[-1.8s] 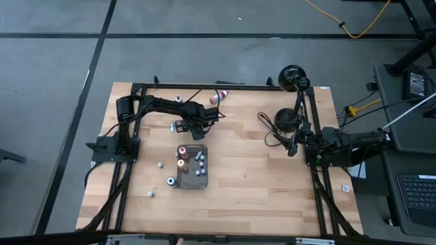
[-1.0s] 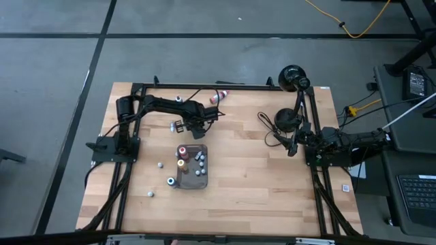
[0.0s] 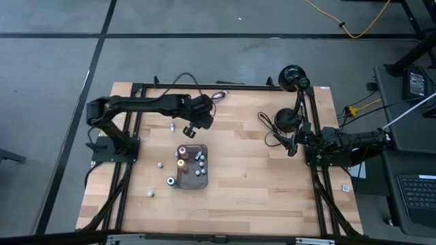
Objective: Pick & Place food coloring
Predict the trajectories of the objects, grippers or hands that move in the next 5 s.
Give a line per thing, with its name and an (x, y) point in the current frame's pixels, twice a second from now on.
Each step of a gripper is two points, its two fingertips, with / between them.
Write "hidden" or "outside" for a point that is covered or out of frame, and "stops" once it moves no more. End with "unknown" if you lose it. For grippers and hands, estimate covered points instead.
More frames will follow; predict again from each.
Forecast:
small white-capped food coloring bottle: hidden hidden (215, 120) (204, 124) (199, 132) (200, 145) (199, 153) (200, 151) (200, 150) hidden hidden
robot's left gripper: (207, 119)/(206, 122) (214, 117)/(214, 120) (218, 120)/(219, 122) (208, 127)/(210, 129) (200, 129)/(203, 130) (204, 146)/(206, 148) (196, 154)/(198, 155) (200, 154)/(202, 156) (201, 150)/(203, 151) stops

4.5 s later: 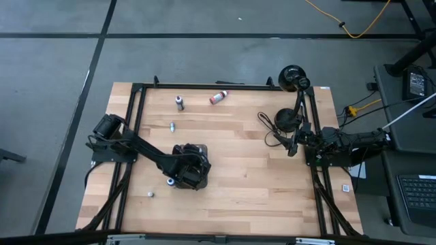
robot's left gripper: (200, 151)/(202, 152) (199, 150)/(203, 153) (199, 149)/(205, 152) (207, 142)/(213, 147) (210, 132)/(212, 140) (202, 107)/(200, 113) (184, 109)/(178, 115) (175, 110)/(168, 117) (171, 117)/(174, 125) (161, 127)/(170, 126) (169, 129)/(178, 127)

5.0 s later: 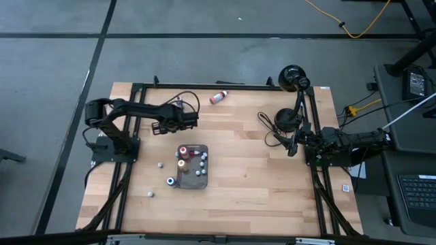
robot's left gripper: (169, 129)/(178, 127) (170, 131)/(179, 129) (168, 127)/(177, 126) (168, 131)/(176, 129) (169, 131)/(176, 128) (170, 129)/(173, 128) (171, 131)/(174, 130) (171, 134)/(173, 134) (169, 131)/(171, 131) (176, 135)/(177, 136) (197, 145)/(198, 146)

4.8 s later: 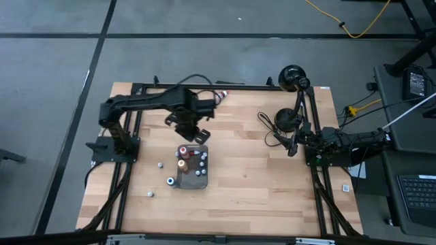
robot's left gripper: (188, 140)/(190, 141) (201, 154)/(203, 155) (202, 161)/(203, 162) (200, 157)/(201, 158) (196, 157)/(196, 158) (191, 156)/(192, 157) (191, 156)/(191, 158) (190, 157)/(191, 159) (190, 157)/(191, 160) (191, 156)/(193, 159) (201, 149)/(203, 153)

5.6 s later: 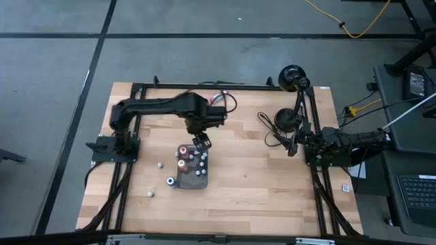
robot's left gripper: (196, 133)/(200, 141) (178, 126)/(180, 137) (174, 130)/(177, 139) (168, 136)/(171, 144) (166, 145)/(169, 154) (172, 149)/(173, 158) (174, 150)/(174, 158) (178, 149)/(178, 158) (179, 151)/(179, 159) (179, 153)/(179, 156) (176, 154)/(177, 156)

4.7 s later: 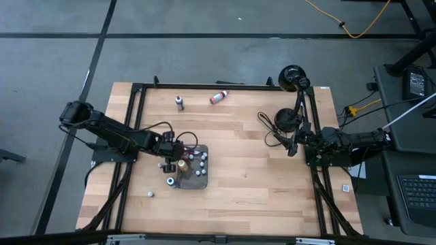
robot's left gripper: (179, 153)/(179, 156) (174, 151)/(174, 154) (173, 150)/(173, 153) (185, 149)/(185, 152) (197, 151)/(198, 154) (201, 156)/(200, 158) (200, 157)/(200, 160) (200, 156)/(200, 159) (200, 157)/(199, 162) (201, 153)/(200, 162) (191, 143)/(192, 154)

